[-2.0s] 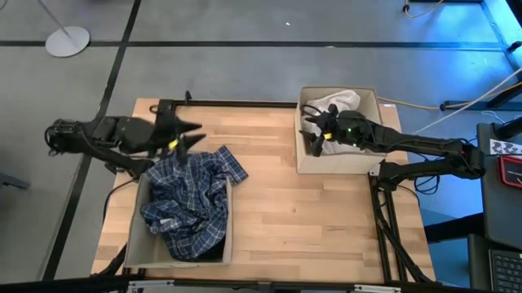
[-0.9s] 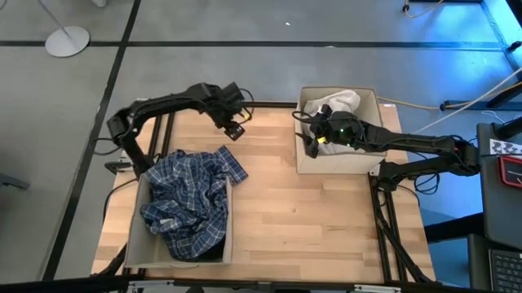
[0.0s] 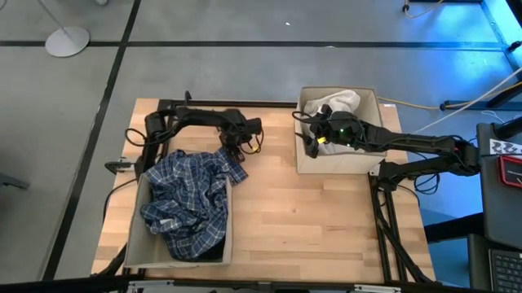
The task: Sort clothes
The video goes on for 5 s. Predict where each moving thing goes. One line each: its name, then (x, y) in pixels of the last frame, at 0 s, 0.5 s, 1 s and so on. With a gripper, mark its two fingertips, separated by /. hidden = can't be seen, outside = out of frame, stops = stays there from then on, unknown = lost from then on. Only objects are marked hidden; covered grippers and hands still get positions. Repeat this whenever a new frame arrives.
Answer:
robot's left gripper: (226, 148)/(229, 154) (229, 149)/(229, 156) (230, 154)/(230, 163) (229, 158)/(228, 162) (230, 159)/(230, 159) (222, 128)/(222, 128) (184, 113)/(184, 113) (194, 161)/(194, 161) (197, 189)/(197, 189) (201, 194)/(201, 194) (199, 197)/(201, 203)

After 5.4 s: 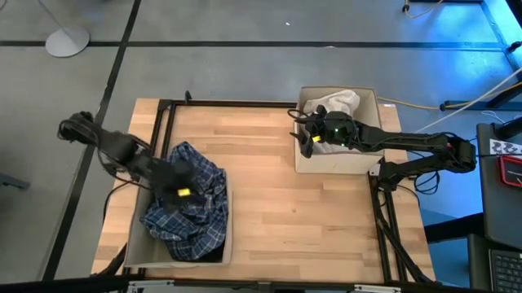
blue plaid shirt: (188, 203) (188, 203) (188, 204) (187, 211) (187, 218) stops
robot's left gripper: (198, 194)/(198, 201) (175, 130)/(180, 135) (178, 144)/(182, 149) (197, 183)/(198, 189) (198, 211)/(199, 217) (198, 213)/(199, 220) (193, 196)/(193, 203) (206, 154)/(206, 162) (218, 126)/(219, 134) (226, 116)/(227, 123) (216, 122)/(216, 125)
robot's right gripper: (290, 133)/(295, 122) (289, 133)/(294, 121) (289, 132)/(294, 121) (289, 132)/(294, 121) (289, 133)/(294, 121) (289, 132)/(294, 121) (289, 132)/(294, 121) (289, 133)/(292, 120) (315, 124)/(318, 111) (320, 127)/(324, 114) (327, 133)/(328, 125)

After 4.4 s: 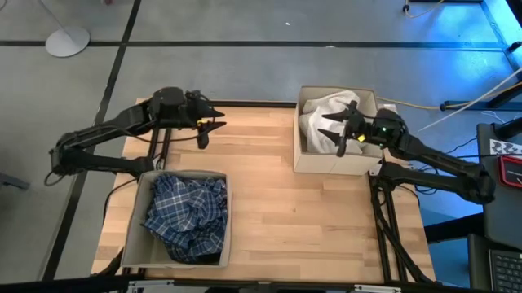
robot's left gripper: (224, 117)/(226, 124) (220, 120)/(221, 125) (205, 128)/(205, 129) (203, 132)/(203, 132) (204, 142)/(204, 142) (202, 142)/(202, 142) (205, 149)/(205, 149) (205, 151)/(205, 151) (205, 148)/(205, 149) stops
robot's right gripper: (318, 129)/(322, 116) (327, 132)/(327, 122) (328, 136)/(328, 136) (333, 165)/(332, 164) (334, 168)/(333, 168) (332, 161)/(332, 160) (330, 164)/(330, 164) (332, 167)/(332, 167) (347, 175)/(347, 174) (345, 181)/(345, 180) (327, 168)/(327, 168)

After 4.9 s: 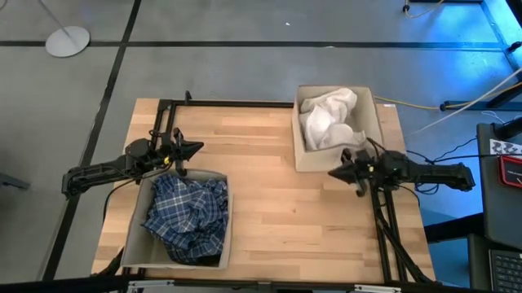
robot's right gripper: (329, 175)/(329, 175) (326, 162)/(326, 161) (326, 166)/(326, 166) stops

